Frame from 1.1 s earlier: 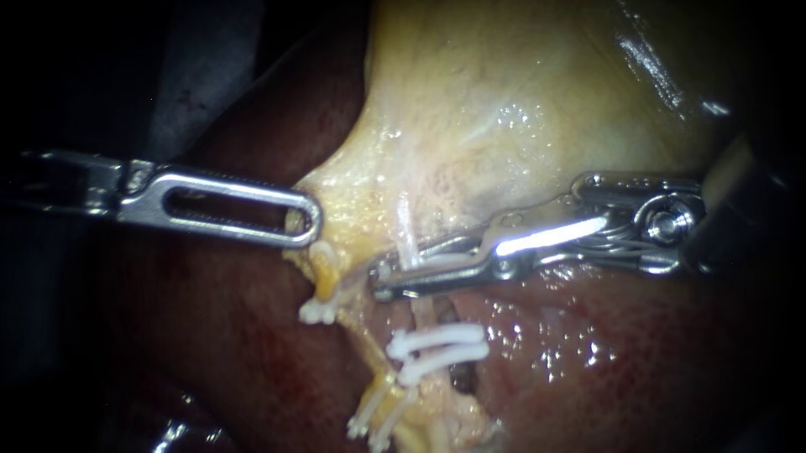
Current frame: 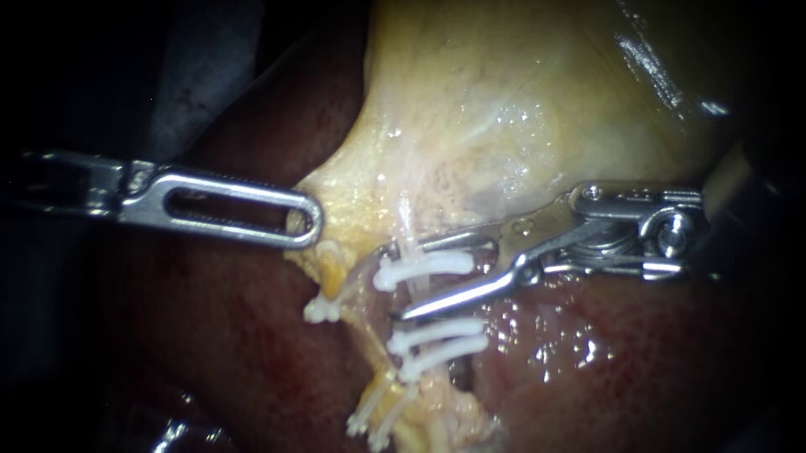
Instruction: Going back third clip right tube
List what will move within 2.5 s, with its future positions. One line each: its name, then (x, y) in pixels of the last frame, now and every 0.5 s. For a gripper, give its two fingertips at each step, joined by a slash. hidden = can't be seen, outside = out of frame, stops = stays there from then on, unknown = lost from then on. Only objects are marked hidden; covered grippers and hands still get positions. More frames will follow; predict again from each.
white surgical clip: (422, 268) (428, 269) (436, 272) (451, 274) (469, 275) (475, 276)
yellow gallbladder with clipped tubes: (510, 141) (512, 142) (516, 144) (524, 146) (533, 149) (536, 150)
left gripper: (321, 223)/(316, 226) (327, 225)/(322, 230) (337, 229)/(331, 235) (365, 242)/(357, 250) (403, 259)/(393, 270) (411, 262)/(401, 273)
right gripper: (385, 250)/(394, 316) (421, 227)/(434, 302) (470, 191)/(483, 274) (504, 175)/(518, 265) (514, 184)/(528, 278) (515, 185)/(530, 281)

